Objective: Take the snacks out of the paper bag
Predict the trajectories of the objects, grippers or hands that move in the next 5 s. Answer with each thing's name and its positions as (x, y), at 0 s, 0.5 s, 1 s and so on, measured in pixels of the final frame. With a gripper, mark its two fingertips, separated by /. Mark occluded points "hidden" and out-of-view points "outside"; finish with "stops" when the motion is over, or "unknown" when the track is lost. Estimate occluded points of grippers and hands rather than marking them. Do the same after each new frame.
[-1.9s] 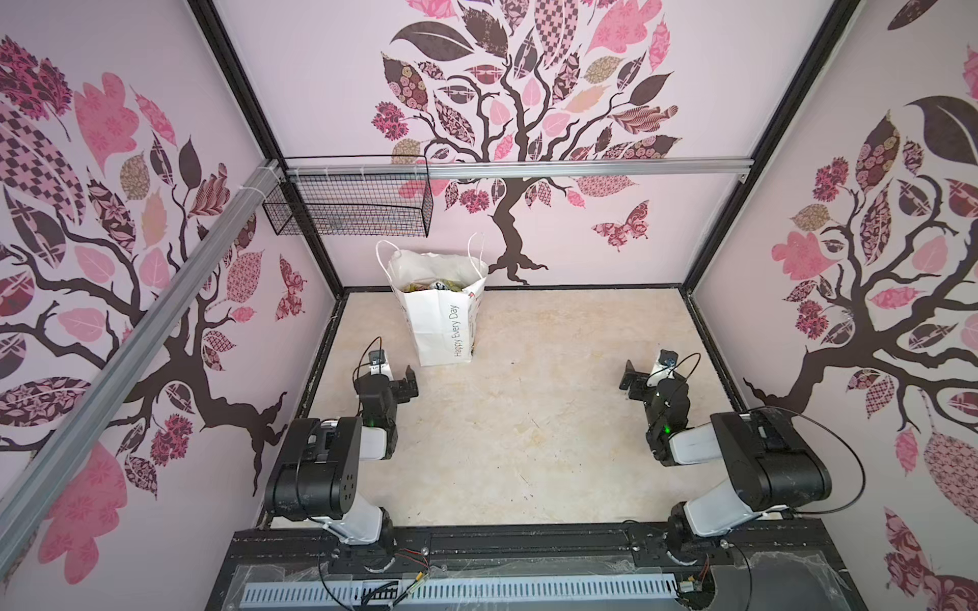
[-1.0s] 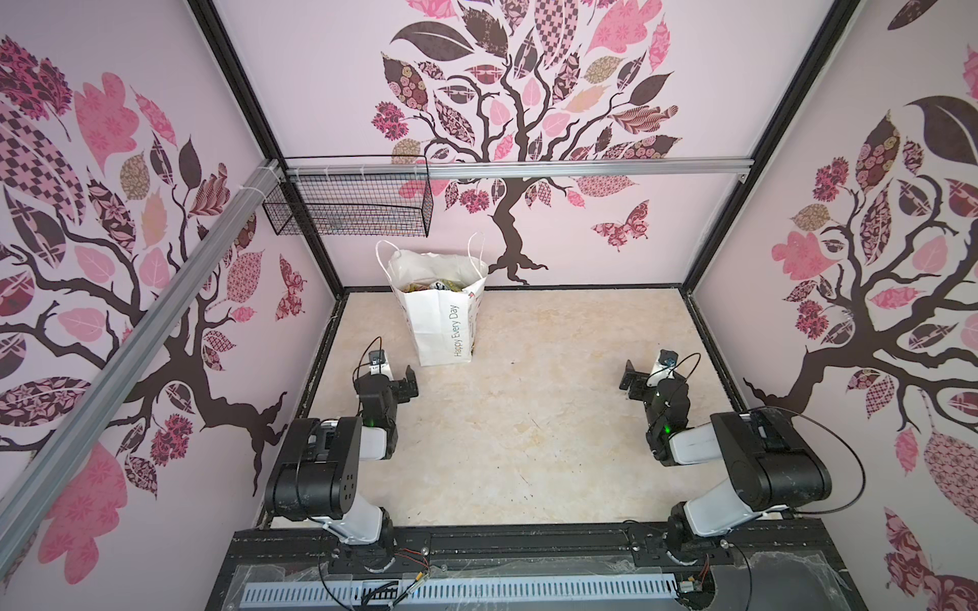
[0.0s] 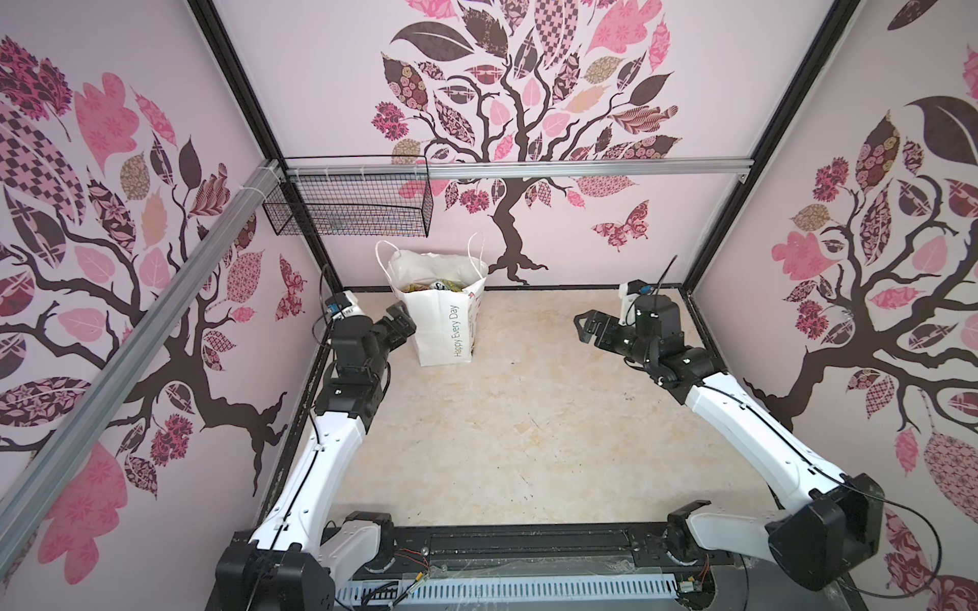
white paper bag: (439, 307) (439, 307) (440, 307) (442, 308) (454, 319) (486, 348) (522, 383) (529, 391) stops
orange snack packet: (419, 290) (419, 290) (419, 290) (420, 291) (432, 302) (464, 333) (497, 369) (503, 377) stops
yellow-green Fox's candy packet: (442, 287) (442, 287) (442, 287) (443, 288) (454, 299) (486, 328) (527, 365) (536, 375) stops
robot's left gripper: (369, 324)/(401, 303) (363, 293)/(389, 273) (376, 287)/(399, 273) (392, 281)/(393, 280) (406, 291)/(407, 290) (450, 322)/(451, 321) (484, 363)/(485, 362) (479, 376)/(491, 372) (453, 362)/(477, 362) (453, 323)/(482, 347) (453, 334)/(483, 367)
robot's right gripper: (575, 319)/(606, 329) (504, 289)/(538, 297) (472, 259)/(498, 267) (477, 277)/(482, 279) (487, 287)/(489, 287) (527, 316)/(528, 316) (569, 354)/(571, 355) (578, 371)/(595, 377) (587, 335)/(608, 335) (536, 328)/(552, 323) (500, 355)/(520, 349)

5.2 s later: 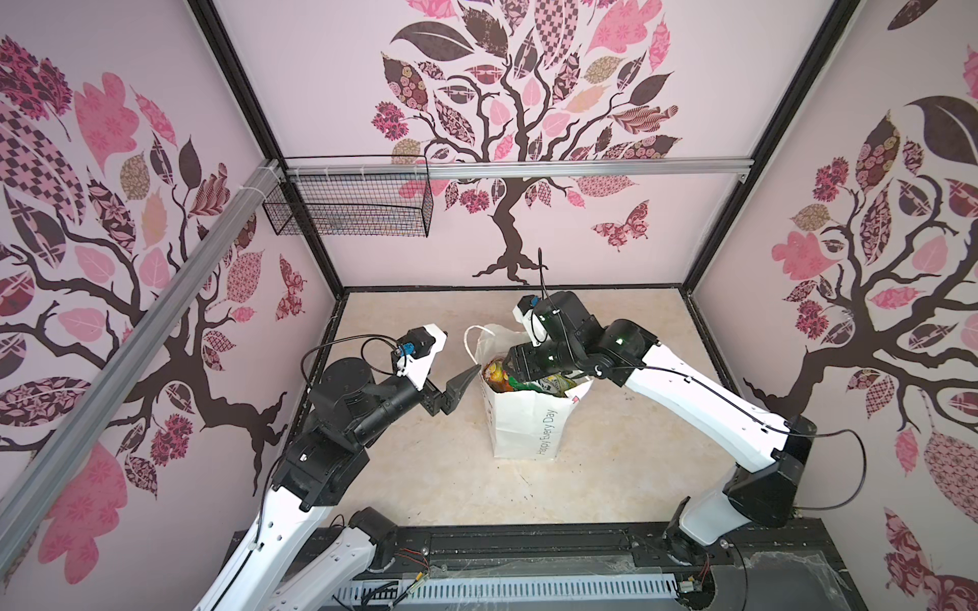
orange snack packet: (501, 377) (501, 378) (500, 378) (501, 377) (507, 370) (520, 353) (536, 331) (532, 335) (522, 345) stops
robot's left gripper: (449, 335)/(480, 367) (445, 338)/(477, 368) (443, 336)/(476, 366) (443, 336)/(477, 366) (439, 335)/(477, 368) (437, 336)/(476, 368) (427, 337)/(469, 364) (439, 329)/(470, 328) (493, 342)/(510, 323) (519, 354)/(527, 346) (518, 341)/(520, 341)
robot's right gripper: (503, 365)/(525, 359) (499, 379)/(526, 371) (496, 386)/(520, 379) (510, 380)/(514, 379) (519, 369)/(523, 368) (525, 358)/(529, 357) (544, 334)/(547, 334) (547, 330)/(550, 328) (532, 343)/(535, 341) (526, 355)/(529, 354) (521, 351)/(541, 340)

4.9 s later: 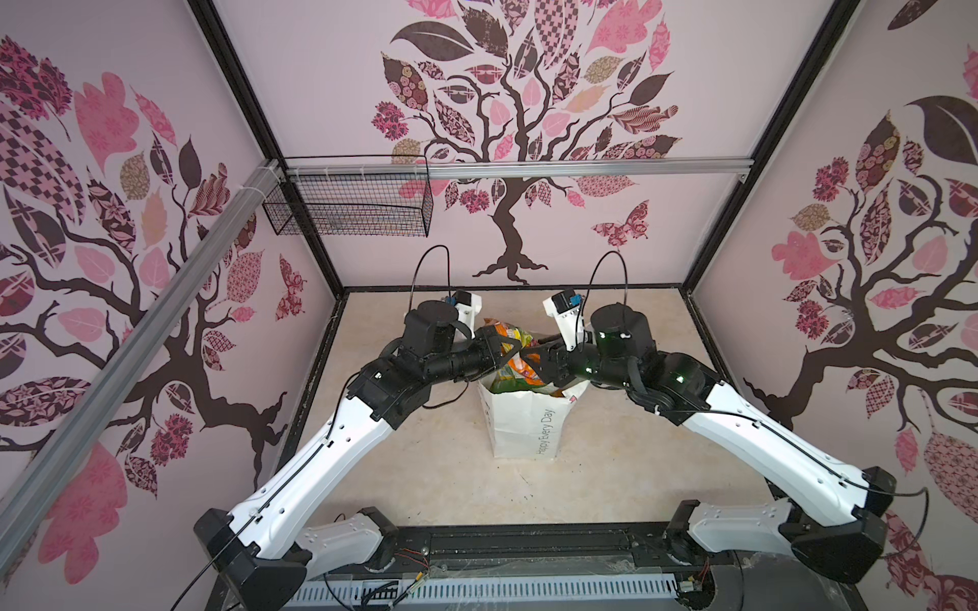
orange snack packet: (516, 353) (506, 311) (454, 278) (415, 288) (424, 330) (427, 362) (419, 365) stops
robot's left gripper: (518, 345)/(519, 345) (514, 305)/(515, 305) (457, 268)/(459, 268) (401, 284)/(402, 282) (409, 326)/(410, 325) (426, 338)/(429, 334) (418, 337)/(430, 319) (422, 296)/(448, 283) (471, 327)/(503, 354) (469, 362)/(500, 404) (468, 359)/(500, 400)
robot's right gripper: (520, 354)/(538, 344) (535, 343)/(565, 325) (550, 346)/(581, 328) (552, 348)/(585, 330) (556, 352)/(589, 334) (558, 354)/(591, 337) (557, 353)/(591, 336) (543, 340)/(577, 325) (506, 357)/(542, 343) (508, 380)/(543, 365) (509, 396)/(543, 379)

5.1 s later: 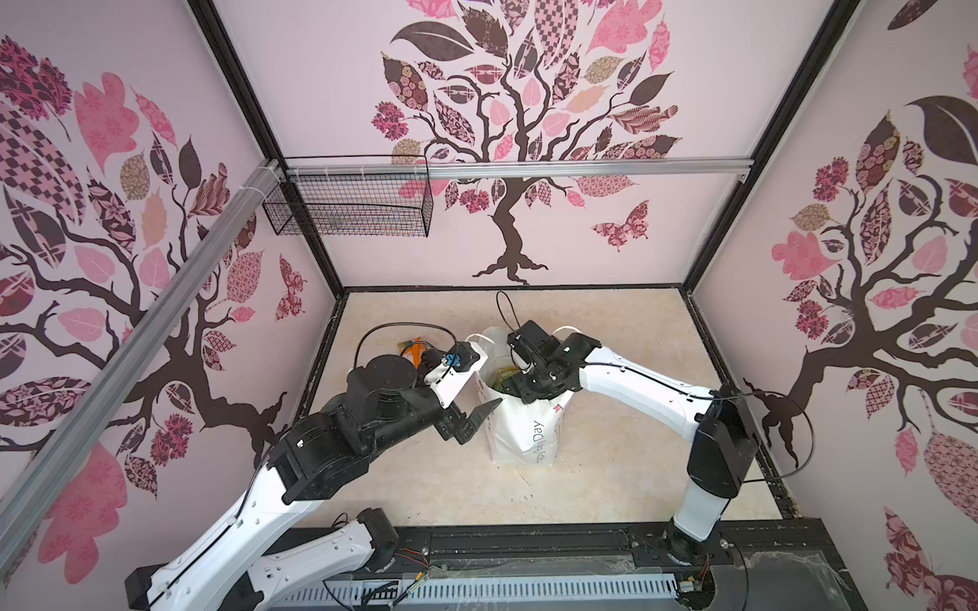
yellow-green Fox's candy packet: (523, 386) (524, 386) (527, 385) (526, 386) (529, 383) (531, 371) (540, 348) (554, 320) (549, 322) (539, 329) (534, 330)
robot's left gripper: (468, 359)/(500, 400) (472, 355)/(504, 396) (472, 356)/(504, 397) (470, 355)/(503, 395) (468, 352)/(502, 391) (467, 349)/(502, 388) (466, 347)/(503, 383) (456, 313)/(501, 333) (478, 288)/(497, 270) (521, 306)/(529, 291) (523, 301)/(526, 297)
robot's right gripper: (508, 399)/(542, 382) (509, 388)/(544, 372) (521, 390)/(556, 376) (525, 391)/(545, 383) (536, 382)/(541, 380) (539, 367)/(544, 365) (546, 341)/(551, 340) (564, 321)/(569, 319) (561, 321)/(565, 319) (546, 330)/(550, 328) (542, 332)/(553, 324)

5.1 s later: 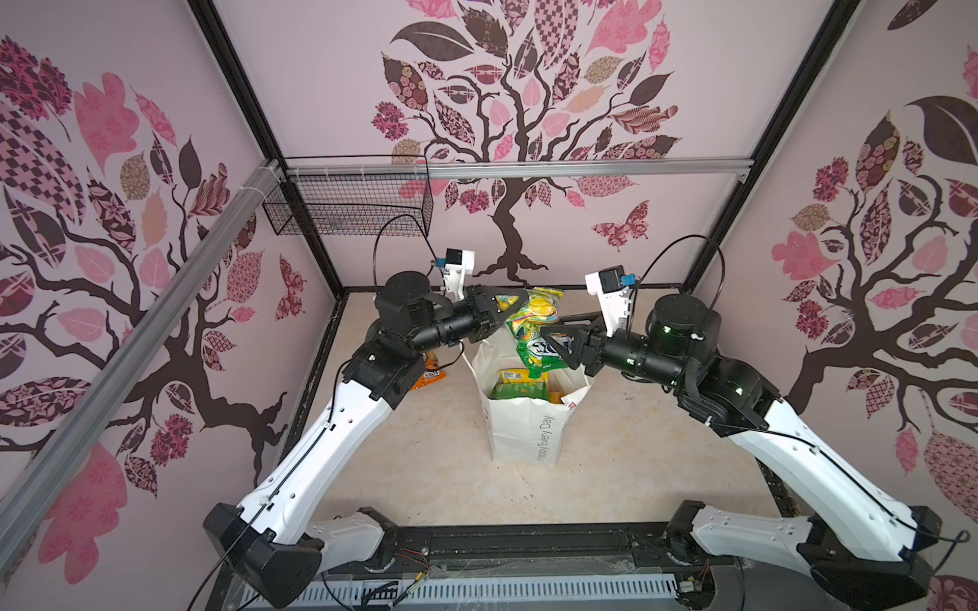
yellow-green Fox's candy packet: (533, 330) (513, 309) (465, 284) (437, 295) (438, 324) (445, 340) (452, 356) (451, 360) stops
robot's left gripper: (522, 300)/(525, 295) (507, 284)/(511, 282) (434, 256)/(437, 251) (403, 278)/(405, 272) (420, 308)/(422, 302) (436, 338)/(440, 333) (431, 348)/(442, 336) (409, 333)/(430, 312) (428, 300)/(461, 298) (468, 333)/(501, 368) (469, 349)/(498, 391)
robot's right gripper: (540, 331)/(554, 322) (557, 336)/(578, 317) (561, 335)/(589, 317) (560, 336)/(590, 317) (558, 343)/(589, 325) (557, 346)/(589, 329) (550, 350)/(581, 333) (548, 351)/(579, 334) (532, 348)/(562, 331) (511, 362)/(542, 344) (498, 393)/(528, 372)

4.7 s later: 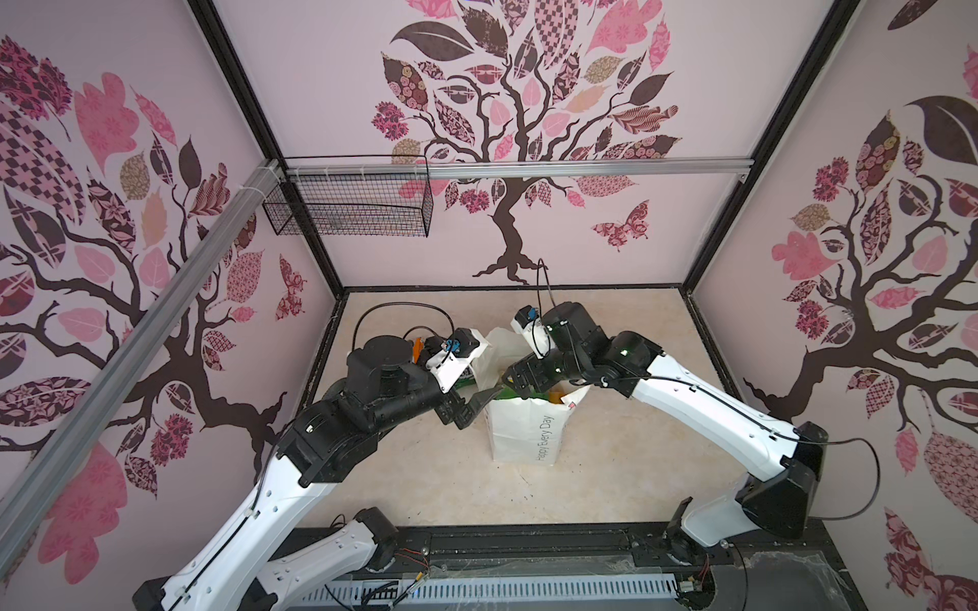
green chips packet: (521, 396) (521, 396) (520, 398) (520, 398) (519, 396) (517, 390) (515, 376) (513, 362) (536, 340) (549, 328) (549, 333)
robot's left gripper: (471, 348)/(500, 388) (469, 349)/(498, 392) (467, 351)/(497, 393) (464, 351)/(494, 392) (462, 350)/(493, 391) (461, 350)/(492, 391) (461, 347)/(493, 389) (461, 340)/(497, 375) (452, 334)/(489, 340) (492, 325)/(508, 309) (506, 328)/(516, 307)
robot's right gripper: (504, 379)/(535, 359) (497, 396)/(527, 375) (499, 416)/(528, 395) (503, 410)/(521, 397) (509, 396)/(513, 393) (513, 386)/(517, 384) (517, 368)/(520, 366) (523, 351)/(525, 350) (544, 338)/(545, 338) (566, 322)/(568, 321) (568, 325)/(569, 324)

